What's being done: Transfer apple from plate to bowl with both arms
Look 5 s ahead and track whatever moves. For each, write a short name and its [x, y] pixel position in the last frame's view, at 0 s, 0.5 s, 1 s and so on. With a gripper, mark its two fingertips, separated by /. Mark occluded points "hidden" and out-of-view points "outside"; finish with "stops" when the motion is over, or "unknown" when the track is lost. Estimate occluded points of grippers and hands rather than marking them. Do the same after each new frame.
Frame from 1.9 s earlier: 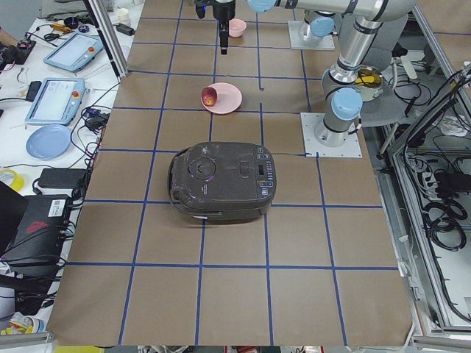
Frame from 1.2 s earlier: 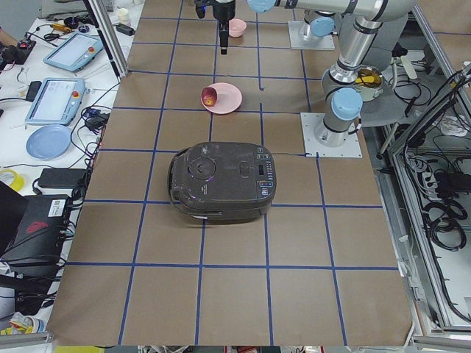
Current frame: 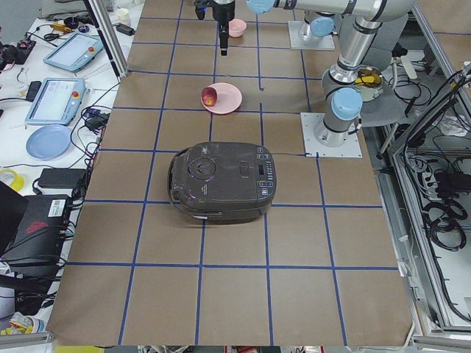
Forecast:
red apple: [209, 96] [209, 96] [209, 96] [209, 96] [209, 96] [209, 96] [209, 96] [209, 96] [209, 95] [208, 90] [209, 82]
left gripper: [224, 55]/[224, 49] [221, 57]/[221, 51] [217, 59]/[218, 53] [213, 65]/[214, 59] [209, 80]/[210, 73] [207, 92]/[207, 86] [206, 98]/[207, 91] [207, 100]/[208, 93] [206, 100]/[207, 93] [205, 95]/[206, 88] [206, 86]/[207, 79]
right gripper: outside outside outside outside outside [230, 13]/[229, 9] [233, 25]/[233, 20] [237, 27]/[236, 24] [238, 27]/[237, 25] [237, 29]/[236, 27] [237, 35]/[236, 33]

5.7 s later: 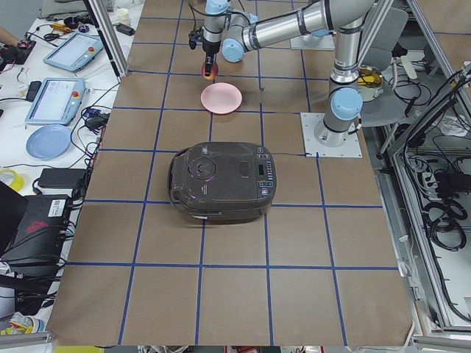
red apple: [210, 71] [214, 59] [220, 49] [228, 43] [233, 45] [234, 47] [235, 49] stops
left gripper: [208, 75]/[209, 68] [212, 63]/[213, 57] [219, 53]/[220, 46] [228, 47]/[228, 40] [231, 49]/[232, 42] [230, 49]/[231, 43] [230, 50]/[231, 43] [228, 50]/[229, 44] [220, 55]/[221, 49] [212, 59]/[212, 53] [215, 58]/[215, 52]

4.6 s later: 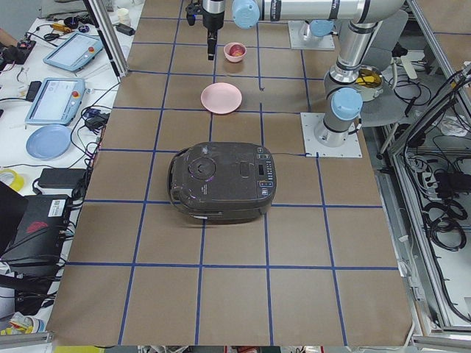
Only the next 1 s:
left gripper: [210, 60]/[211, 54] [215, 58]/[216, 52] [220, 56]/[220, 50]

